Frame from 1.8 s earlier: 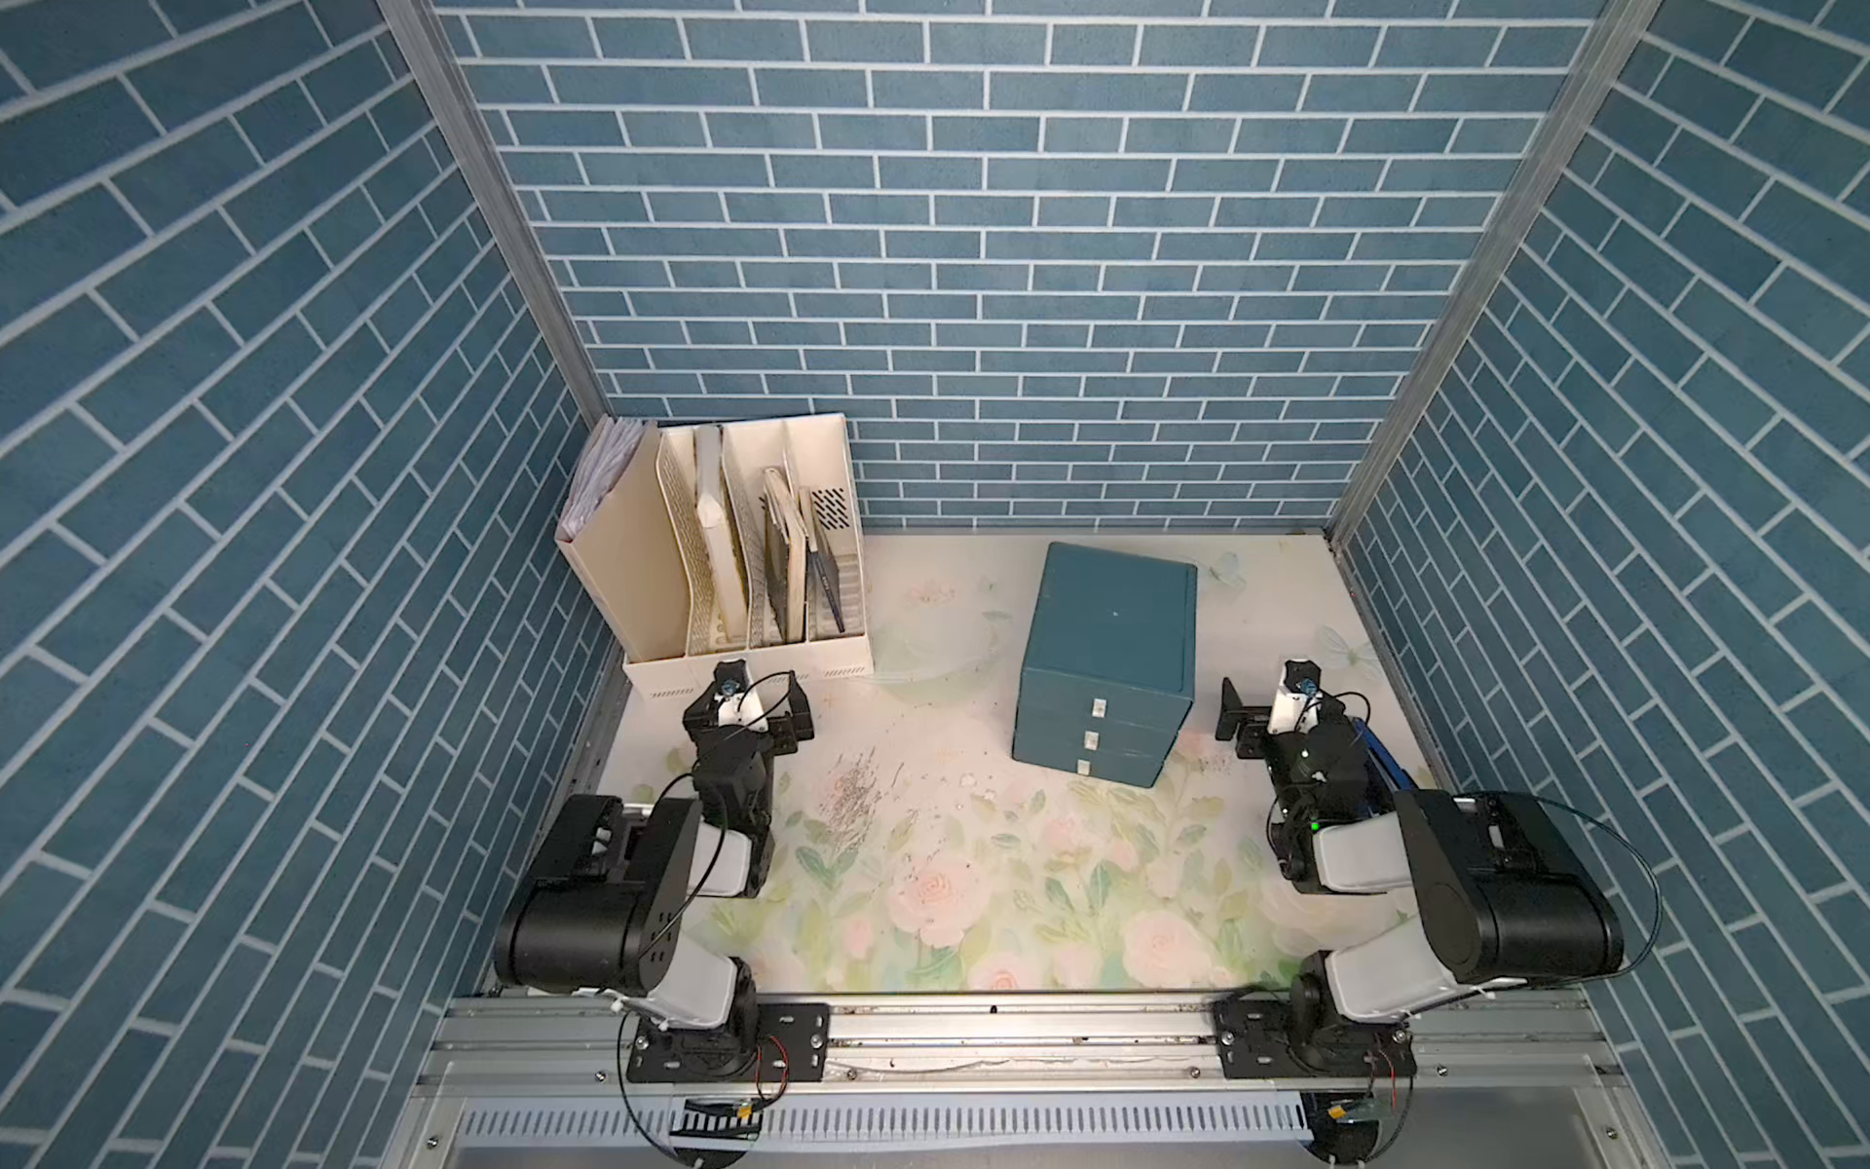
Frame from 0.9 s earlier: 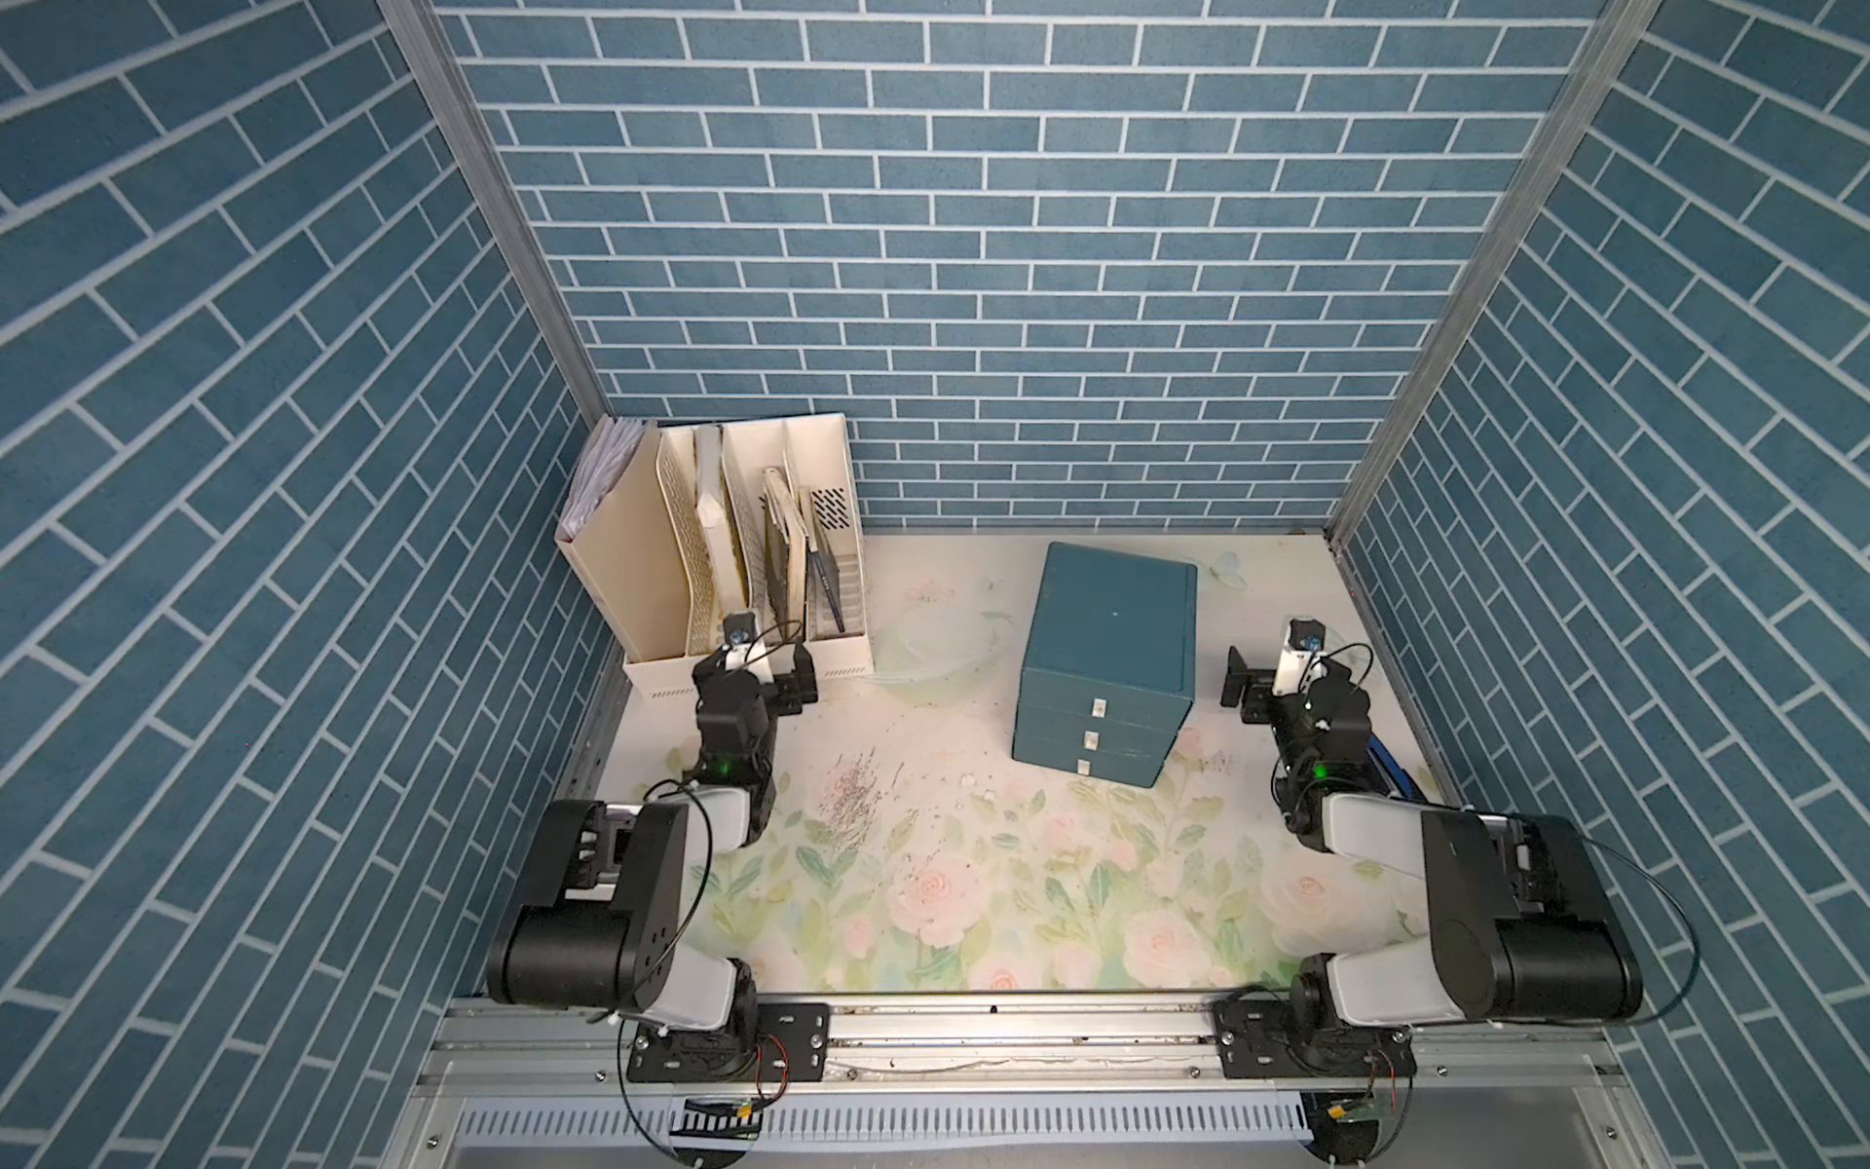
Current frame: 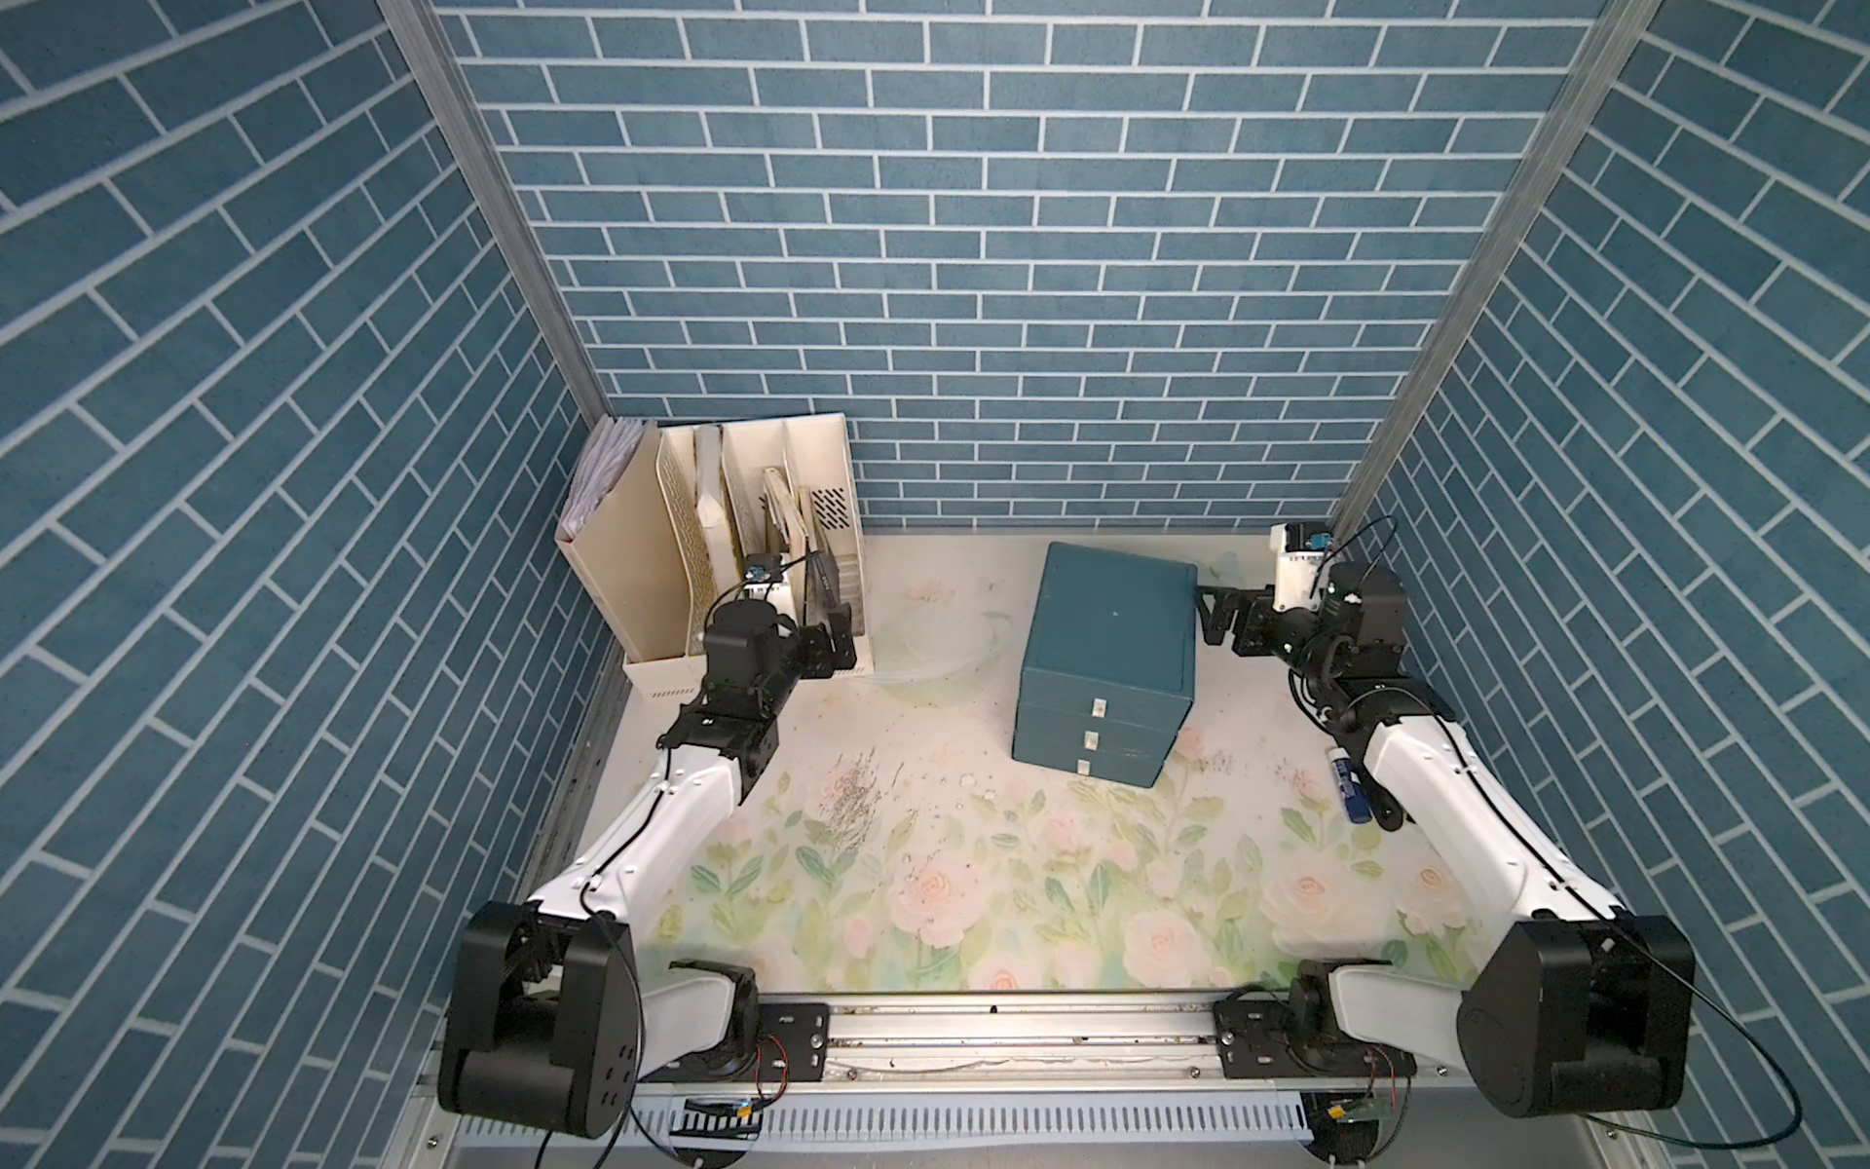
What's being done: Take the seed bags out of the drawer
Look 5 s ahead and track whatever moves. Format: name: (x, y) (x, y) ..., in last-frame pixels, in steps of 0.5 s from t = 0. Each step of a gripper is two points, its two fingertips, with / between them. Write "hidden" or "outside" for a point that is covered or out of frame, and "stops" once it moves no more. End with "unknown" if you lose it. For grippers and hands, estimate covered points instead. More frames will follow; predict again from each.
teal drawer cabinet: (1107, 660) (1089, 660) (1058, 659) (1005, 654) (988, 652) (990, 648) (992, 645) (993, 643) stops
robot's left gripper: (776, 610)/(848, 608) (803, 618)/(874, 615) (805, 628)/(877, 626) (805, 634)/(877, 630) (854, 622)/(925, 619) (901, 624)/(956, 616) (914, 606)/(966, 597) (909, 601)/(964, 593) (902, 599)/(959, 590) (926, 617)/(978, 609) (931, 624)/(976, 616)
robot's right gripper: (1197, 589)/(1264, 590) (1133, 599)/(1188, 597) (1067, 595)/(1118, 587) (991, 574)/(1039, 567) (986, 562)/(1040, 555) (1023, 612)/(1077, 603) (993, 698)/(1045, 691) (1004, 692)/(1038, 694) (1027, 662)/(1056, 669) (1021, 660)/(1043, 666) (1017, 665)/(1036, 671)

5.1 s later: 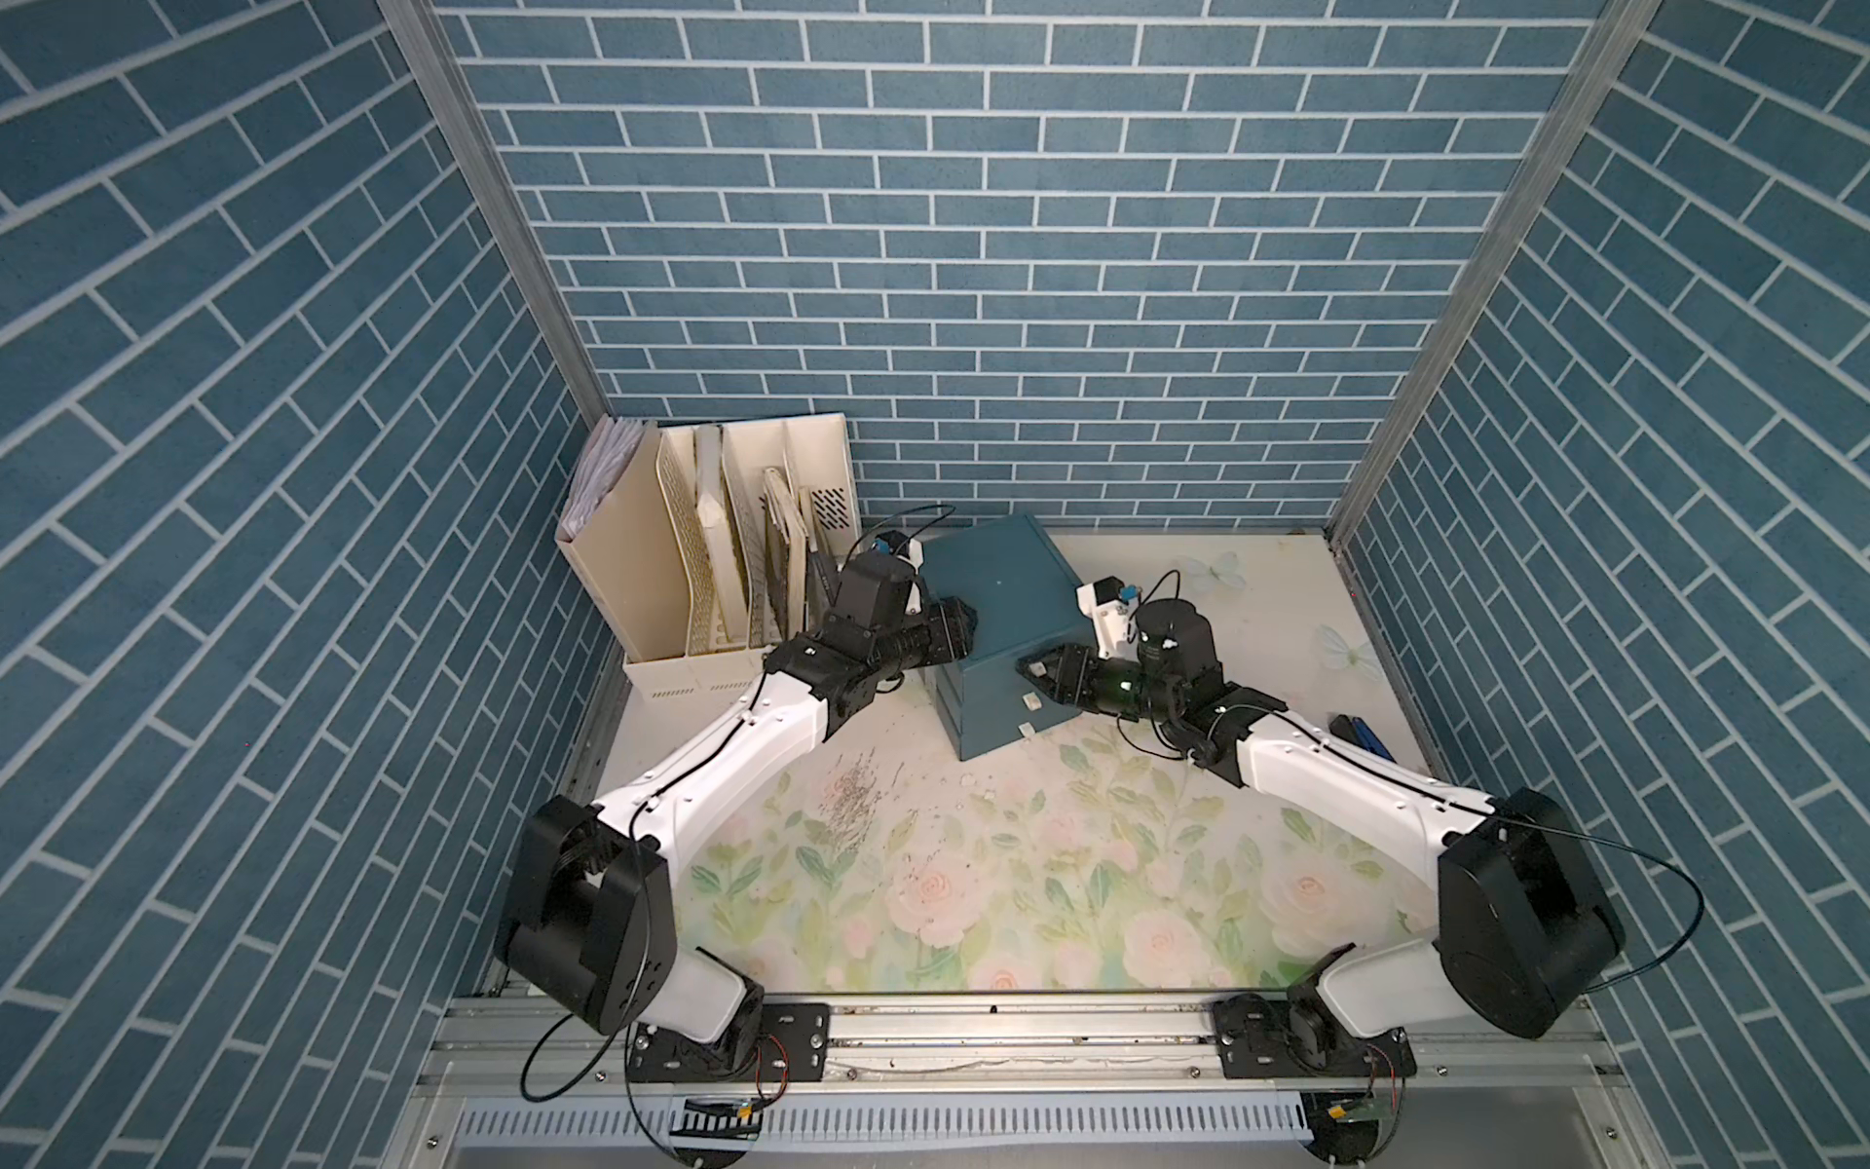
pink flower seed bag: hidden hidden (991, 620) (1001, 644) (1014, 672) (1027, 696) stops
robot's right gripper: (1018, 665)/(1034, 670) (1027, 674)/(1033, 676) (1039, 686)/(1041, 686) (1047, 715)/(1048, 715) (1064, 747)/(1065, 747) (1075, 773)/(1076, 773) (1076, 784)/(1081, 786) (1065, 745)/(1094, 749) (1052, 681)/(1095, 682) (1050, 692)/(1098, 688) (1040, 690)/(1080, 684)

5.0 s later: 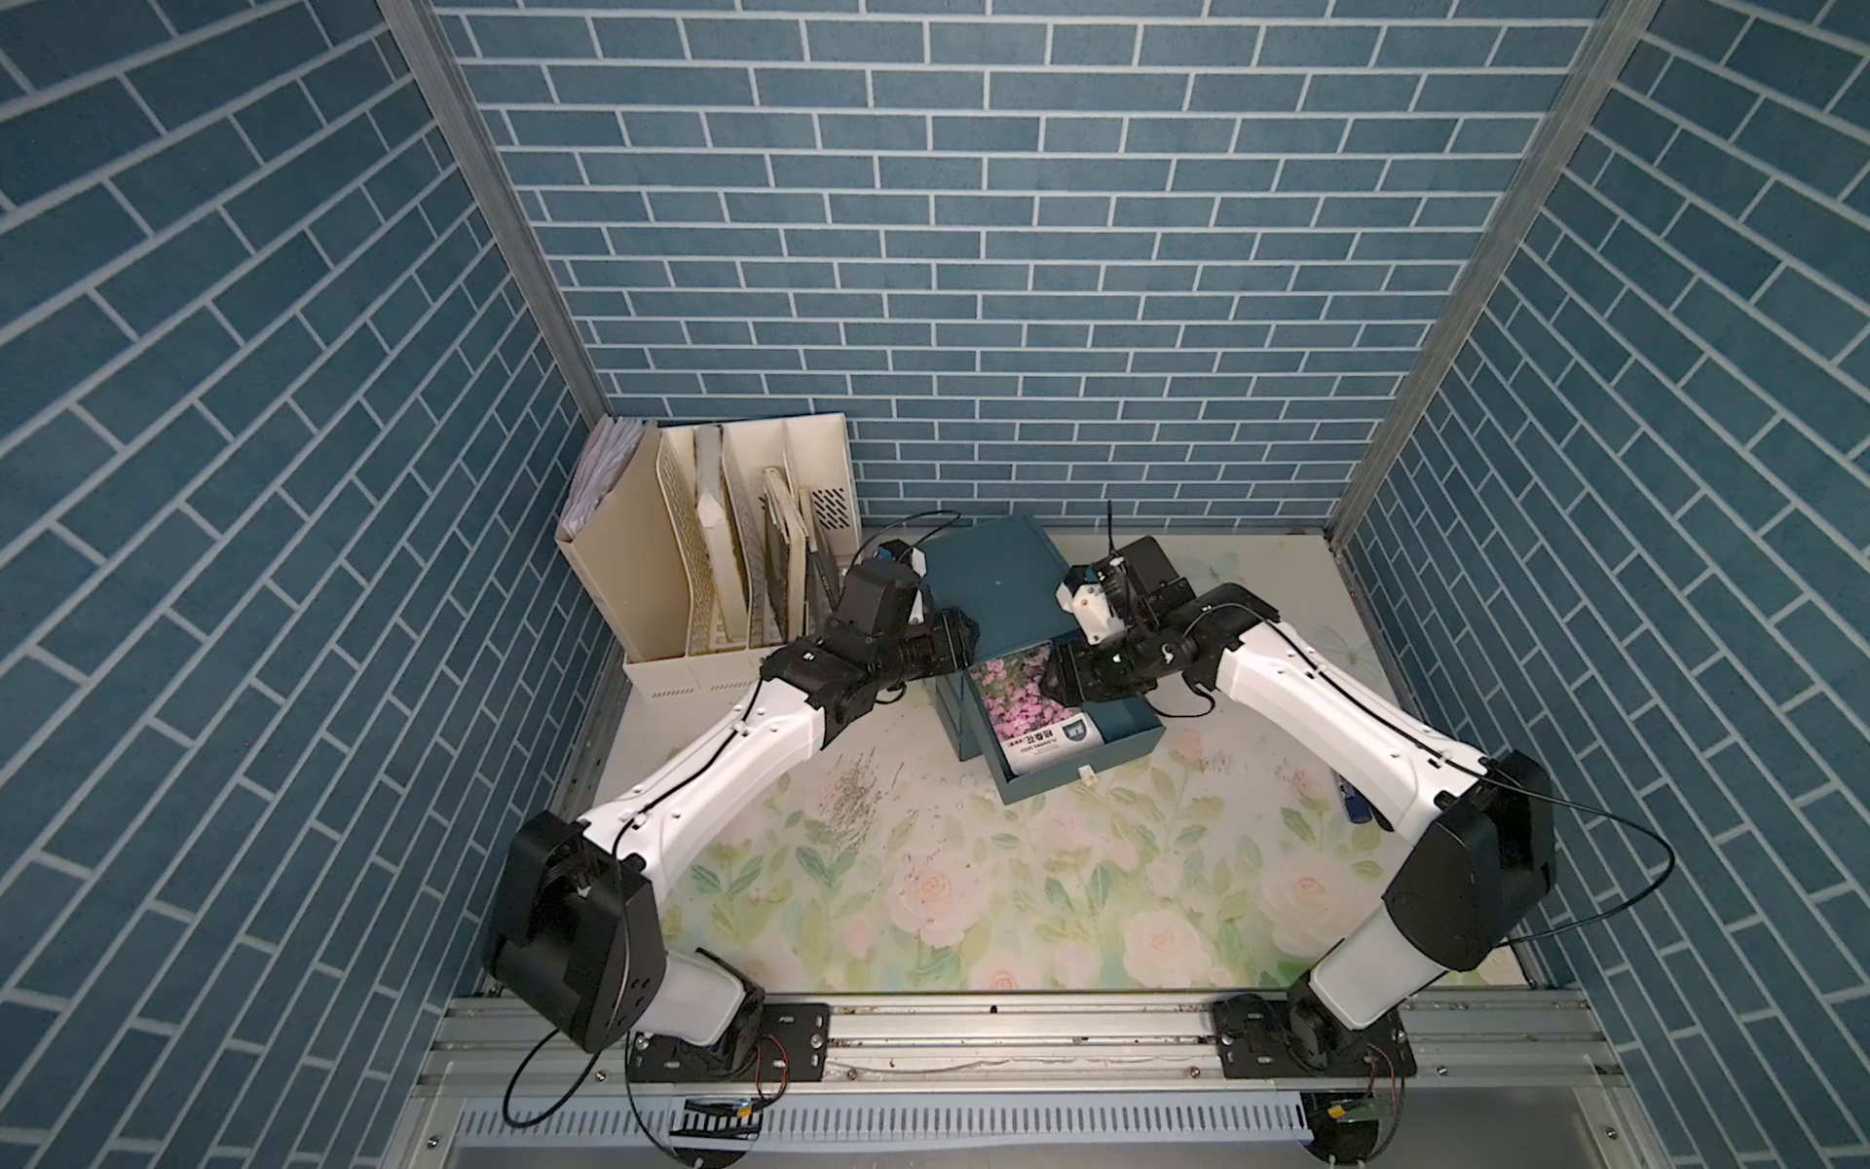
pink flower seed bag: (1031, 704) (1024, 707) (1020, 707) (1024, 705) (1037, 697) (1074, 689) (1125, 646) (1221, 602) (1206, 631) (1186, 658) (1186, 663)
robot's right gripper: (1040, 690)/(1080, 684) (1033, 702)/(1059, 696) (1039, 701)/(1040, 700) (1040, 690)/(1041, 690) (1058, 677)/(1059, 677) (1096, 677)/(1097, 677) (1156, 633)/(1157, 633) (1248, 600)/(1249, 600) (1231, 629)/(1233, 629) (1211, 655)/(1212, 655) (1209, 662)/(1229, 669)

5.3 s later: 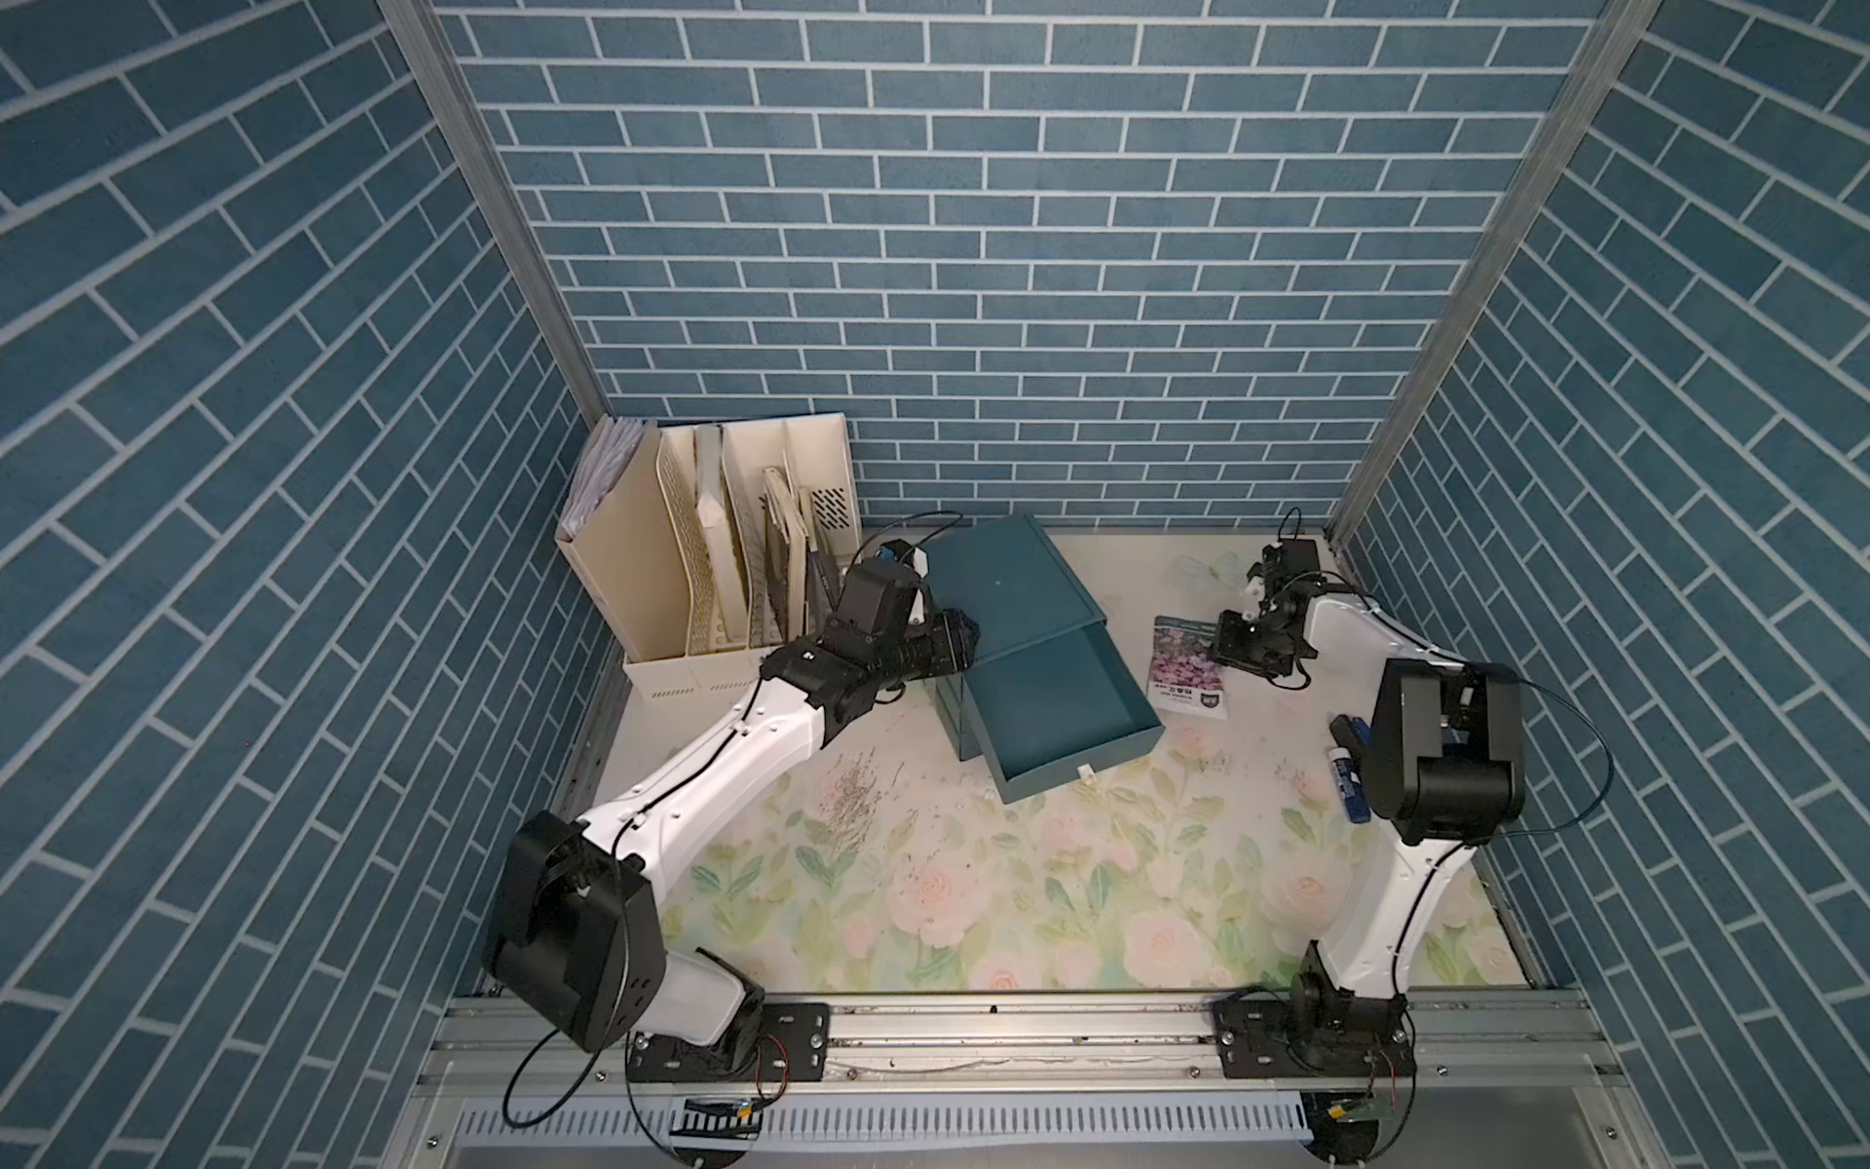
robot's right gripper: (1209, 654)/(1234, 661) (1189, 616)/(1240, 628) (1155, 629)/(1216, 632) (1097, 710)/(1146, 690) (1078, 786)/(1118, 768) (1062, 797)/(1104, 782) (1053, 776)/(1092, 763) (1047, 765)/(1085, 753) (1033, 744)/(1072, 732) (1020, 713)/(1059, 700) (1002, 687)/(1041, 676)

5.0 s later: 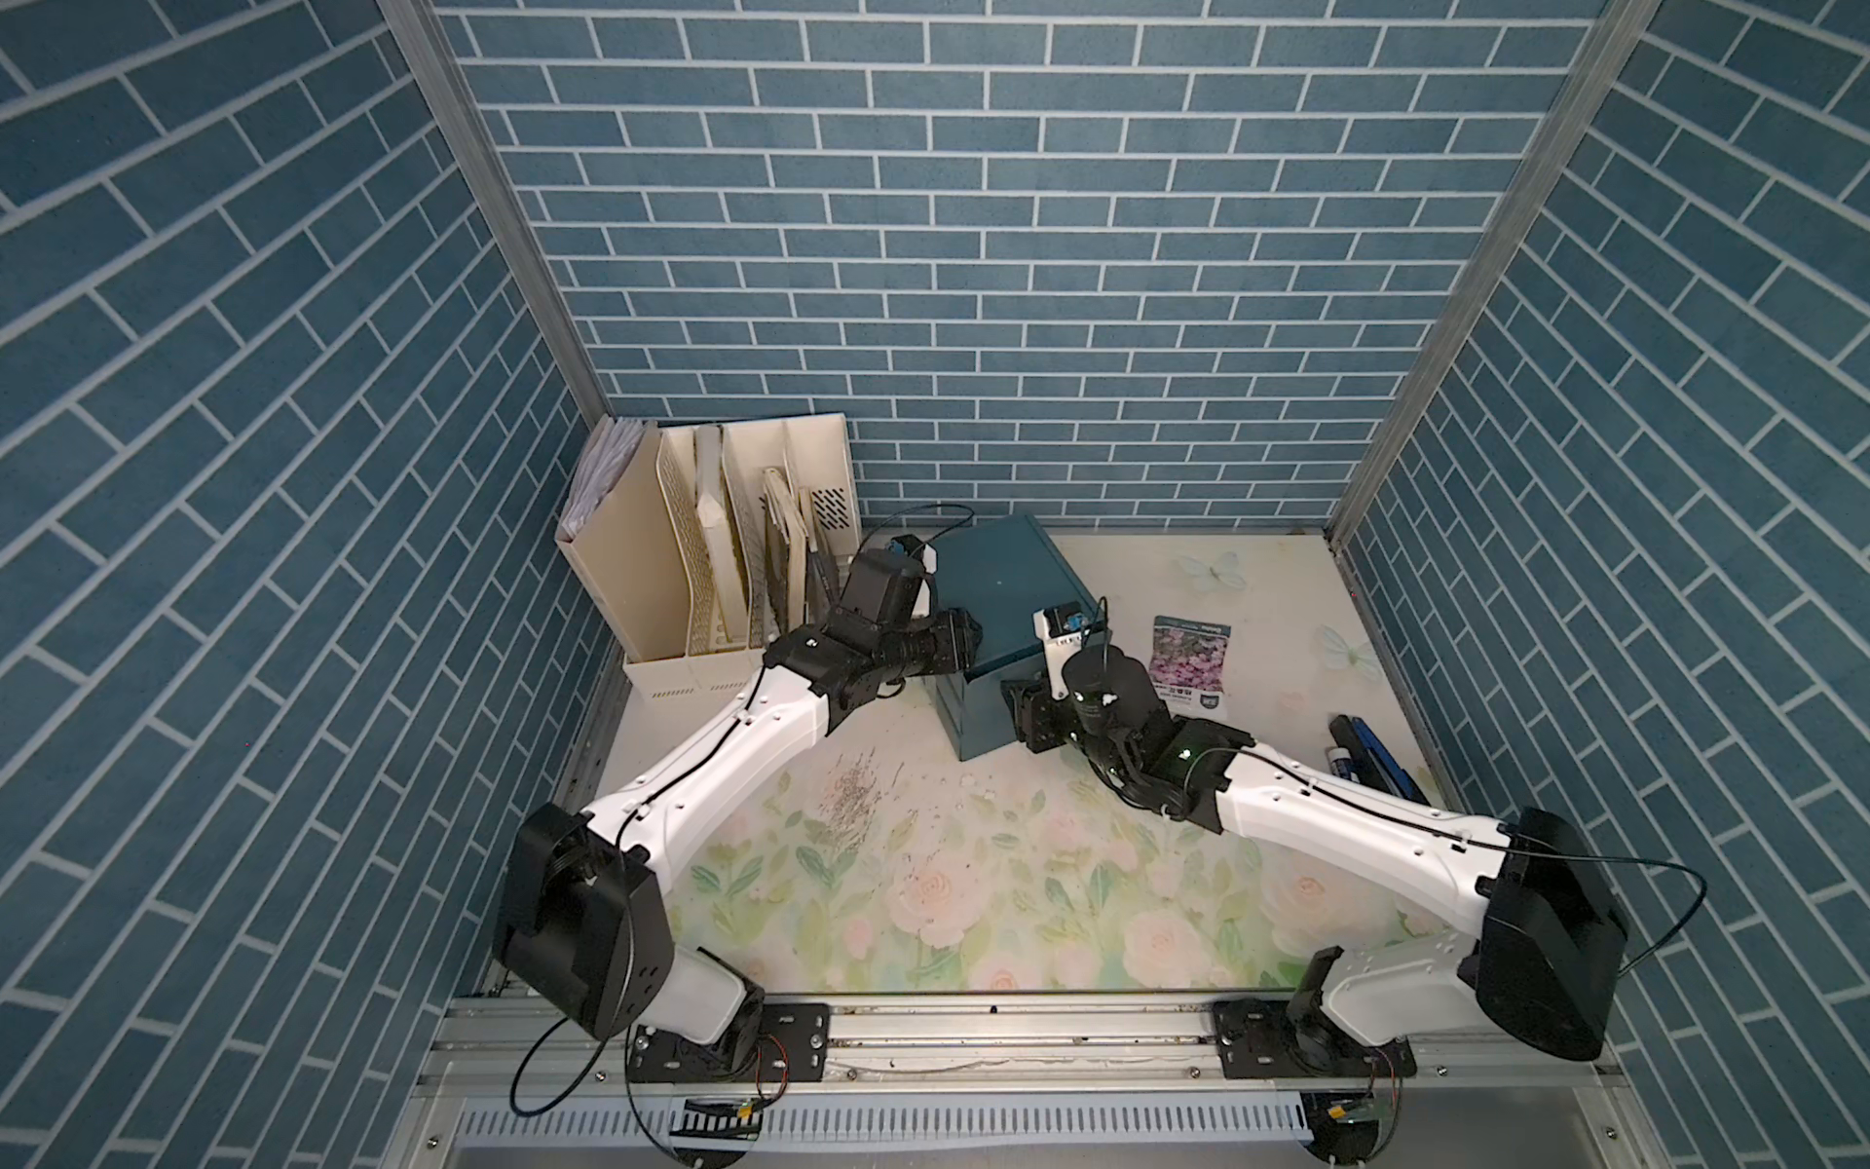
robot's right gripper: (1001, 686)/(1040, 675) (993, 671)/(1031, 662) (992, 666)/(1031, 657) (1008, 701)/(1052, 691) (1026, 709)/(1066, 711) (1021, 697)/(1050, 707) (1022, 698)/(1045, 710) (1024, 698)/(1041, 709) (1027, 696)/(1040, 704) stops

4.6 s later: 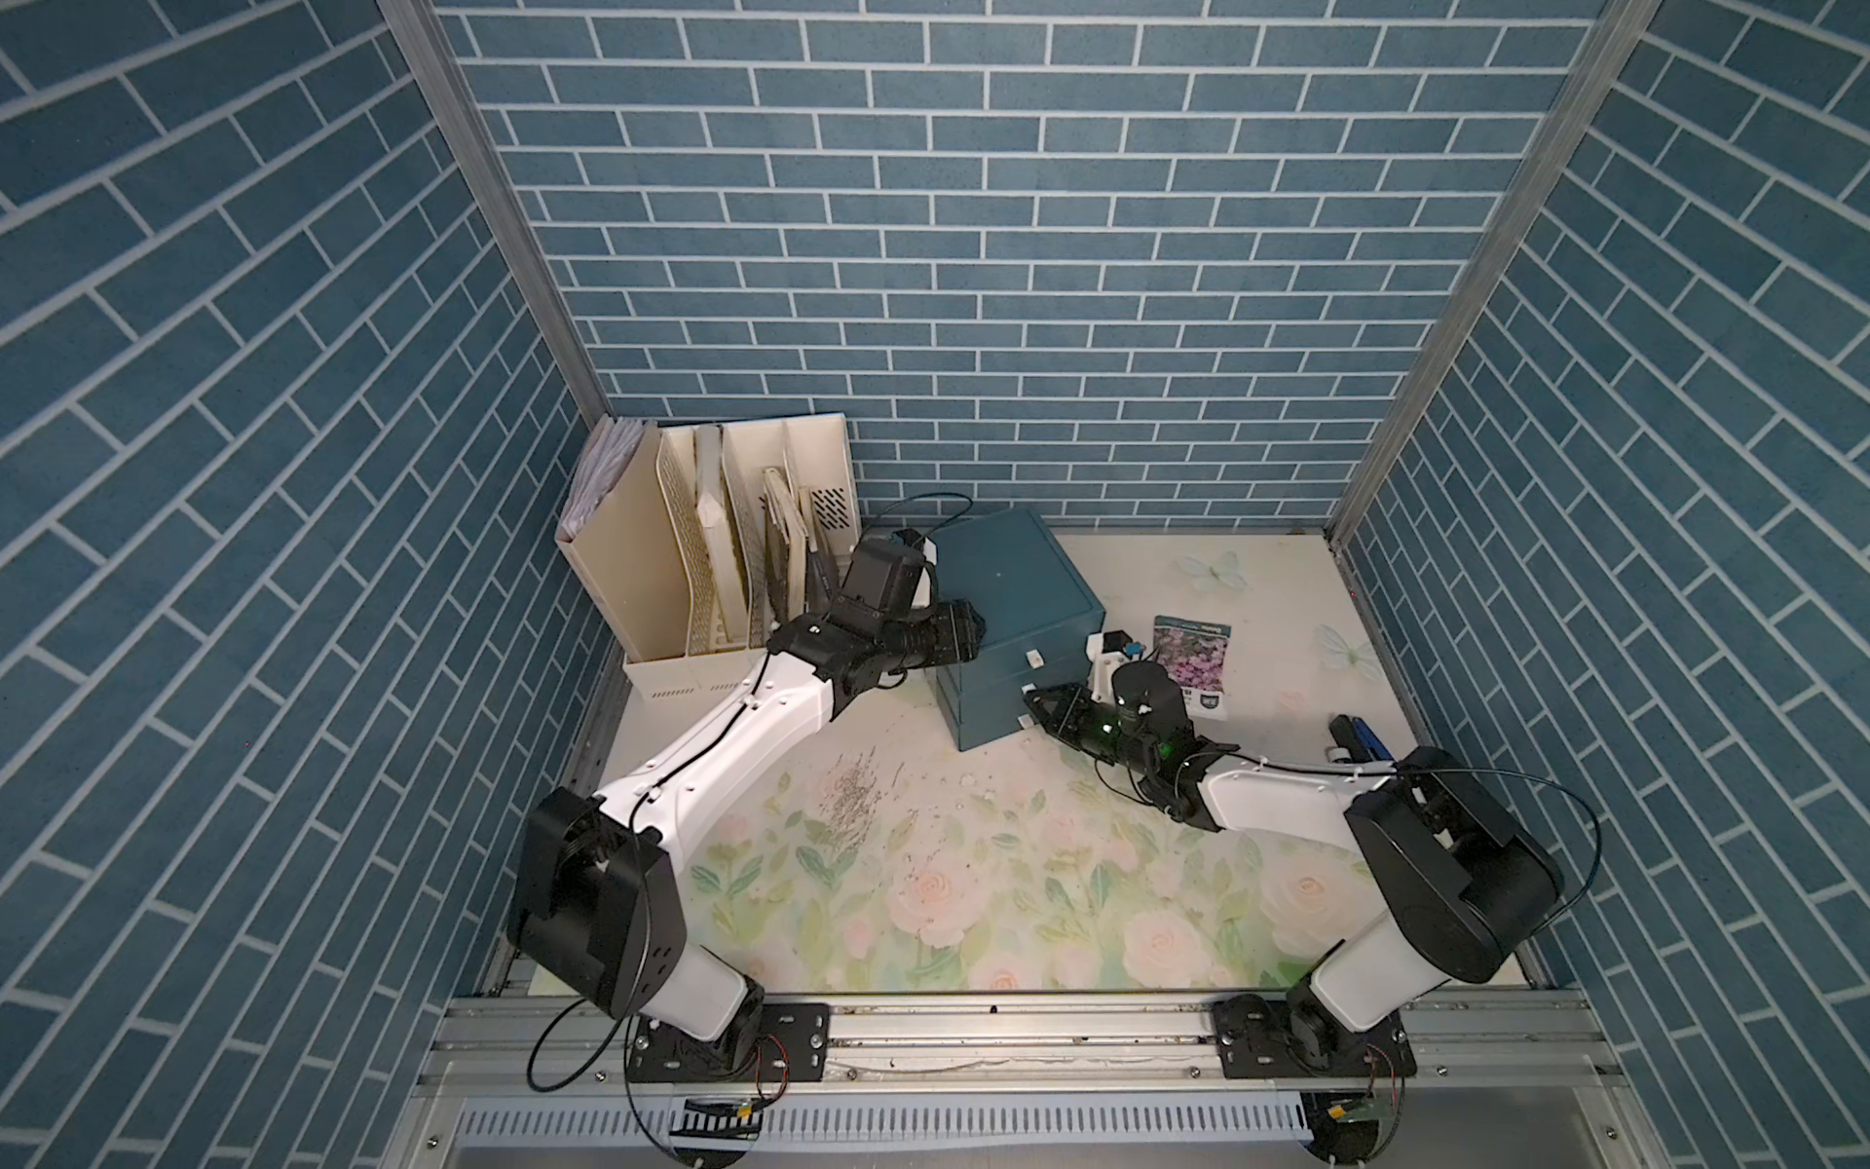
teal drawer cabinet: (1011, 620) (1011, 620) (1011, 621) (1014, 628) (1020, 645) (1024, 659) stops
green seed bag: hidden hidden hidden (1001, 671) (1012, 703) (1020, 728) stops
robot's right gripper: (1028, 695)/(1034, 698) (1030, 696)/(1032, 697) (1035, 703)/(1036, 704) (1044, 735)/(1045, 736) (1058, 773)/(1060, 774) (1067, 801)/(1069, 802) (1066, 817)/(1068, 818) (1065, 822)/(1074, 826) (1057, 790)/(1087, 797) (1044, 722)/(1094, 725) (1028, 736)/(1082, 732)

